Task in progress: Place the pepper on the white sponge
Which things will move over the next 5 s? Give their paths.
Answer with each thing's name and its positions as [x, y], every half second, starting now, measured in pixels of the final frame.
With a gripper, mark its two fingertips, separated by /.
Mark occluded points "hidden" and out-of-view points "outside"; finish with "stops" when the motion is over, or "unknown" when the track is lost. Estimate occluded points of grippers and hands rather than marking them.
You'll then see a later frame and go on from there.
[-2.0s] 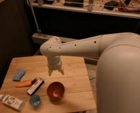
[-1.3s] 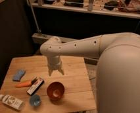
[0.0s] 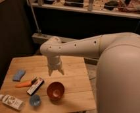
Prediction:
robot's right gripper: [50, 74]/[63, 73] [50, 74]/[63, 73] [50, 74]/[63, 73] [50, 74]/[63, 73] [50, 74]/[63, 73] [50, 74]/[63, 73] [50, 74]/[63, 73] [50, 74]/[63, 73] [47, 72]/[61, 67] [36, 71]/[46, 62] [25, 77]/[32, 65]

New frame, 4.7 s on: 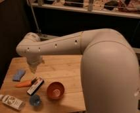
robot's right gripper: [32, 73]/[41, 62] [22, 79]/[27, 67] [21, 80]/[26, 68] [25, 85]/[28, 72] [25, 87]/[27, 75] [25, 88]/[28, 76] [24, 89]/[27, 77] [25, 89]/[27, 77] [25, 88]/[28, 78] [26, 83]/[27, 82] [26, 83]/[27, 82]

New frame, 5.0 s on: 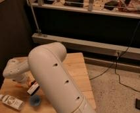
orange toy carrot: [26, 84] [25, 82] [26, 77] hidden [27, 67] [19, 67] [15, 70] [15, 72] [16, 74] [18, 75] [20, 74]
robot's right gripper: [26, 83]/[27, 82] [27, 80]/[27, 79] [28, 73]/[29, 72] [30, 68]/[31, 67] [25, 65]/[26, 64] [19, 66]/[19, 65] [16, 68]/[16, 67] [15, 70]/[15, 69] [16, 74]/[16, 73] [19, 75]/[19, 74] [21, 74]/[21, 73]

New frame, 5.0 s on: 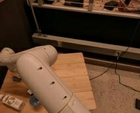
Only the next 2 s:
robot's right gripper: [21, 74]/[21, 73] [21, 73]/[21, 72] [19, 77]/[22, 70] [18, 80]/[23, 67] [15, 78]/[21, 65]

